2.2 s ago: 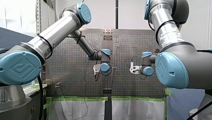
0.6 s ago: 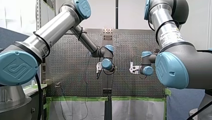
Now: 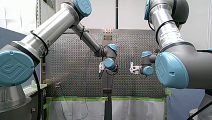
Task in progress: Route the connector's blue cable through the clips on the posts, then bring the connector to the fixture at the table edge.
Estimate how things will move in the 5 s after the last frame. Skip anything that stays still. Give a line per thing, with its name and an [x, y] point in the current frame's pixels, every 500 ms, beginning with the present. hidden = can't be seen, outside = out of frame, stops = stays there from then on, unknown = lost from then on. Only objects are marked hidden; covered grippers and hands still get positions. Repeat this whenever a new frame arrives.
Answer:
robot's left gripper: [116, 69] [116, 69] [116, 69] [116, 69] [116, 69] [115, 67] [112, 61] [111, 55] [107, 50] [101, 44] [97, 55]

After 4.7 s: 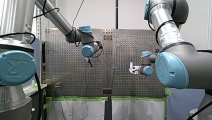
thin blue cable with connector: [85, 80] [85, 80] [85, 80] [86, 79] [87, 76] [90, 74] [91, 73] [92, 72] stops
robot's left gripper: [99, 45] [96, 58] [92, 64] [87, 71] [86, 70] [88, 68] [88, 69] stops
robot's right gripper: [136, 69] [136, 69] [138, 69] [141, 63] [142, 54] [146, 46] [152, 48] [158, 50] [160, 50] [161, 49] [159, 51]

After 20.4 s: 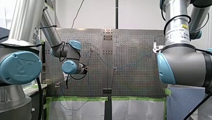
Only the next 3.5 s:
thin blue cable with connector: [92, 71] [92, 71] [96, 73] [101, 74] stops

